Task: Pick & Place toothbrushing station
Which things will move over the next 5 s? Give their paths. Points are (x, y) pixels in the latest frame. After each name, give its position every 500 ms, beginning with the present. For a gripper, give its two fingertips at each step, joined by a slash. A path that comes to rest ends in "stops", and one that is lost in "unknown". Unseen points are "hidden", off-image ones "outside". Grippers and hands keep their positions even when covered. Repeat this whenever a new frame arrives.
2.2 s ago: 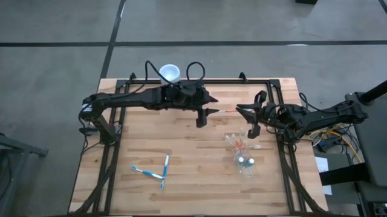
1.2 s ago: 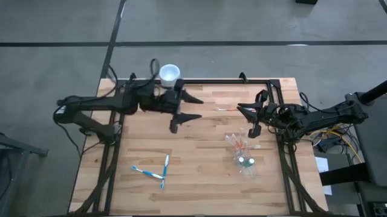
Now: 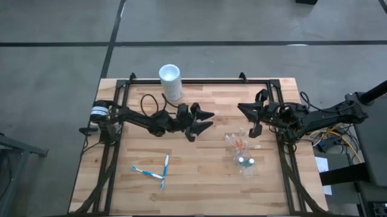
robot's left gripper: (214, 114)/(213, 122) (214, 113)/(213, 121) (192, 113)/(198, 118) (186, 114)/(193, 120) (188, 121)/(194, 127) (189, 119)/(195, 124) (192, 122)/(197, 128) (198, 107)/(204, 113) (201, 102)/(205, 108) (192, 114)/(197, 120) (190, 120)/(196, 125)

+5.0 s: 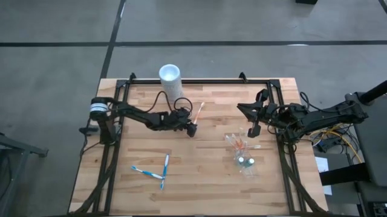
orange and white toothbrush: (198, 116) (198, 116) (198, 116) (198, 116) (198, 116) (200, 117) (204, 115) (212, 110) (218, 106) (224, 102) (225, 102)
robot's left gripper: (190, 120)/(196, 125) (191, 121)/(197, 126) (192, 121)/(198, 126) (190, 122)/(196, 127) (190, 124)/(192, 126) (190, 126)/(191, 126) (195, 123)/(196, 124) (206, 114)/(207, 115) (210, 108)/(211, 109) (212, 109)/(212, 110) (215, 111)/(215, 112)

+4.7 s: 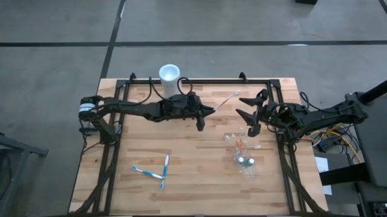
orange and white toothbrush: (227, 101) (224, 103) (222, 105) (221, 107) (223, 110) (226, 113) stops
robot's left gripper: (214, 109)/(214, 110) (213, 113)/(214, 114) (206, 117)/(206, 117) (212, 117)/(212, 118) (213, 119)/(213, 120) stops
robot's right gripper: (236, 109)/(239, 100) (237, 108)/(240, 98) (237, 108)/(240, 98) (236, 111)/(238, 101) (236, 112)/(238, 102) (236, 115)/(237, 104) (228, 117)/(230, 107) (230, 113)/(232, 105) (231, 111)/(232, 107) stops

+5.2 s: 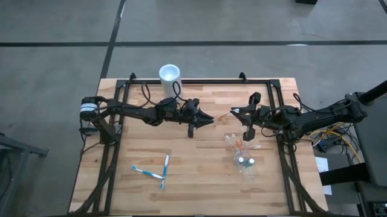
orange and white toothbrush: (226, 114) (226, 114) (226, 114) (231, 120) (237, 127) (241, 134) (241, 140) (243, 147) (245, 150) stops
clear plastic toothbrush holder: (244, 162) (244, 162) (244, 162) (244, 162) (244, 162) (244, 162) (244, 162) (247, 164) (251, 166) stops
robot's left gripper: (213, 119)/(213, 122) (213, 116)/(213, 121) (213, 114)/(213, 121) (212, 111)/(212, 118) stops
robot's right gripper: (231, 110)/(231, 109) (231, 110)/(231, 109) (231, 110)/(231, 109) (233, 109)/(233, 108) (237, 114)/(237, 113) (241, 127)/(241, 126) (238, 136)/(238, 135) (239, 143)/(239, 142) stops

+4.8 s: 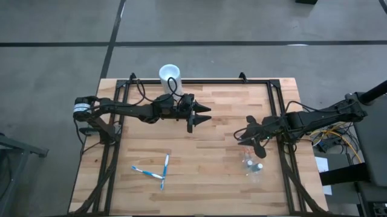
robot's left gripper: (210, 109)/(211, 117) (210, 109)/(211, 117) (210, 109)/(211, 117) (210, 109)/(211, 117) (209, 106)/(209, 113) (198, 108)/(198, 116) (185, 110)/(185, 118) (184, 112)/(184, 120) (180, 123)/(181, 128) (171, 141)/(170, 149) (158, 153)/(160, 159)
robot's right gripper: (238, 144)/(238, 141) (237, 145)/(236, 140) (237, 143)/(236, 139) (239, 134)/(238, 130) (252, 125)/(250, 120) (258, 127)/(256, 124) (263, 129)/(261, 125) stops

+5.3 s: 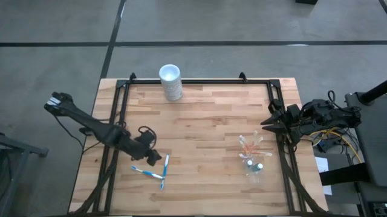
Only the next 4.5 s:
blue and white toothbrush: (164, 172) (165, 172) (165, 172) (166, 172) (166, 173) (166, 173) (166, 172) (168, 170) (171, 166) (171, 163)
blue and white toothbrush: (148, 173) (148, 173) (148, 173) (148, 173) (148, 173) (148, 173) (148, 173) (148, 172) (148, 168) (148, 165)
robot's left gripper: (156, 153)/(161, 158) (161, 163)/(167, 168) (161, 163)/(167, 167) (169, 163)/(175, 167) (171, 164)/(176, 169) (168, 162)/(173, 166) (169, 163)/(172, 165) (172, 160)/(173, 161) (183, 163)/(183, 164) (177, 160)/(177, 161)

